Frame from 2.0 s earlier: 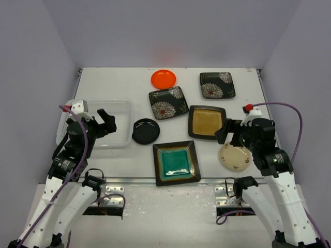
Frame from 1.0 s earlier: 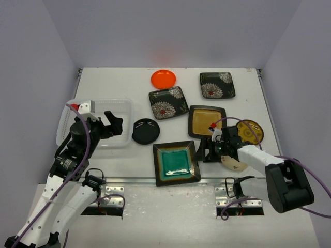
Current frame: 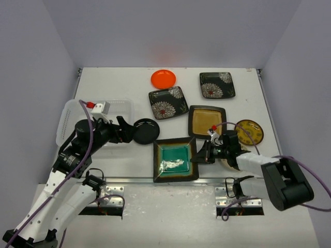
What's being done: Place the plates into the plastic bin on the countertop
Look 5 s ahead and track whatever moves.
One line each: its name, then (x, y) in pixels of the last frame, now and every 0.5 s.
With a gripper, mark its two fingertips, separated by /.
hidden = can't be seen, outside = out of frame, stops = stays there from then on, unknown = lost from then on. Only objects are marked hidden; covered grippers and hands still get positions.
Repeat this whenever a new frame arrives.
teal square plate with dark rim: (175, 160) (172, 144) (169, 143) (147, 123) (112, 105) (101, 113) (97, 123) (96, 127) stops
robot's left gripper: (122, 126)/(138, 129) (144, 143)/(153, 145) (154, 138)/(154, 138) (138, 124)/(138, 123) (96, 117)/(96, 117) (95, 121)/(95, 121) (92, 131)/(92, 131) (92, 138)/(91, 120) (84, 126)/(87, 107) (88, 110)/(103, 99) (92, 123)/(108, 116)
robot's right gripper: (190, 160)/(190, 160) (189, 145)/(189, 145) (186, 143)/(186, 143) (192, 125)/(196, 128) (195, 126)/(202, 130) (195, 127)/(202, 130) (195, 128)/(203, 131) (195, 128)/(204, 132) (197, 130)/(208, 135) (179, 120)/(189, 127) (175, 122)/(183, 136)

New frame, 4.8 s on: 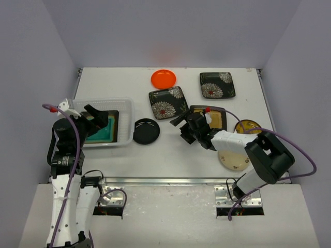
mustard square plate with dark rim: (207, 122) (207, 122) (207, 122) (207, 121) (210, 123) (206, 111) (170, 124) (159, 131) (160, 131) (157, 129) (149, 121)
robot's left gripper: (90, 120)/(107, 113) (93, 122)/(109, 116) (96, 121)/(112, 116) (96, 121)/(113, 116) (98, 121)/(115, 117) (109, 118)/(125, 116) (128, 122)/(139, 121) (141, 125)/(145, 125) (143, 121)/(143, 121) (139, 118)/(139, 118) (130, 112)/(130, 112)
robot's right gripper: (172, 122)/(181, 134) (195, 136)/(199, 150) (206, 133)/(208, 145) (205, 134)/(205, 137) (209, 136)/(209, 136) (207, 122)/(207, 122) (176, 117)/(176, 117) (173, 116)/(173, 116) (174, 117)/(174, 117) (171, 116)/(172, 119) (173, 112)/(175, 118)

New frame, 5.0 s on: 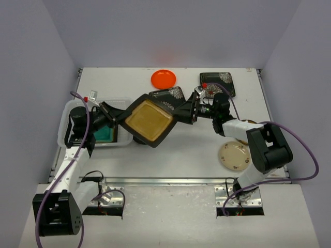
mustard square plate with dark rim: (148, 120) (117, 109) (99, 116) (96, 121) (97, 125) (98, 128) stops
black floral square plate: (169, 103) (169, 103) (169, 103) (169, 103) (169, 103) (169, 103) (169, 103) (169, 103) (169, 105) (182, 116) (175, 125)
robot's left gripper: (130, 112)/(130, 112) (95, 108)/(96, 107) (79, 118)/(79, 117) (77, 120)/(77, 120) (68, 127)/(76, 111) (85, 109)/(98, 97) (99, 121)/(115, 116) (99, 119)/(115, 116) (102, 120)/(118, 117) (105, 119)/(121, 118) (133, 122)/(147, 121)
robot's right gripper: (173, 112)/(175, 118) (183, 111)/(187, 117) (189, 112)/(194, 117) (190, 115)/(194, 119) (190, 117)/(194, 121) (189, 117)/(195, 123) (178, 128)/(186, 138) (174, 113)/(177, 123) (177, 115)/(177, 115) (195, 129)/(195, 129) (192, 127)/(192, 127)

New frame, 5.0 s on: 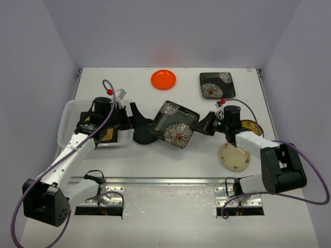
black floral square plate: (175, 125) (170, 126) (169, 126) (94, 106) (89, 114) (93, 119) (93, 122) (95, 125) (98, 127) stops
robot's left gripper: (133, 122)/(147, 121) (147, 123)/(155, 123) (153, 118)/(154, 118) (91, 107)/(92, 107) (80, 132)/(80, 132) (91, 132)/(91, 132) (84, 133)/(84, 126) (83, 137)/(83, 119) (84, 129)/(90, 112) (92, 120)/(108, 113) (95, 121)/(111, 115)
robot's right gripper: (192, 127)/(192, 127) (188, 126)/(188, 126) (186, 124)/(189, 127) (189, 120)/(198, 124) (193, 124)/(202, 128) (195, 123)/(204, 126) (196, 123)/(204, 127) (197, 123)/(205, 127) (204, 118)/(210, 129) (214, 102)/(217, 117) (216, 93)/(217, 103)

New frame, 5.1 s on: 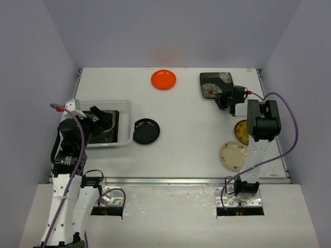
black floral square plate: (217, 85) (214, 87) (192, 102) (177, 117) (162, 112) (147, 107) (105, 118) (91, 122) (95, 125) stops
robot's left gripper: (94, 121)/(111, 115) (99, 120)/(115, 116) (127, 120)/(139, 118) (144, 115)/(154, 114) (156, 113)/(156, 113) (129, 105)/(129, 105) (79, 126)/(79, 126) (82, 135)/(82, 135) (81, 137)/(79, 120) (79, 123)/(87, 108) (93, 125)/(107, 118)
robot's right gripper: (216, 94)/(216, 100) (215, 98)/(215, 98) (205, 111)/(205, 111) (191, 125)/(191, 125) (189, 127)/(189, 127) (190, 115)/(195, 122) (195, 116)/(200, 123) (196, 119)/(200, 126) (191, 122)/(197, 128) (159, 136)/(169, 140) (156, 132)/(156, 132)

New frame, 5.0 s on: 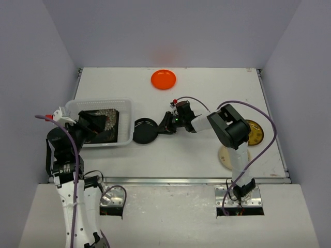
black round plate: (145, 131) (165, 130) (164, 128) (147, 116) (88, 114) (93, 122) (97, 126) stops
orange round plate: (163, 80) (163, 80) (163, 80) (163, 80) (163, 80) (163, 80) (163, 80) (163, 80) (164, 80) (169, 109) (163, 128)
robot's left gripper: (92, 125)/(105, 117) (115, 125)/(127, 122) (142, 127)/(150, 127) (153, 122)/(153, 122) (75, 117)/(75, 117) (80, 136)/(83, 120) (86, 136)/(93, 120) (97, 122)/(112, 117) (105, 123)/(119, 119) (116, 121)/(128, 117) (146, 125)/(153, 124)
robot's right gripper: (155, 131)/(157, 132) (180, 129)/(180, 129) (180, 129)/(180, 129) (176, 128)/(177, 128) (184, 128)/(193, 132) (187, 127)/(196, 132) (176, 120)/(186, 128) (169, 84)/(175, 94) (173, 82)/(173, 82) (184, 105)/(184, 105) (176, 123)/(176, 123)

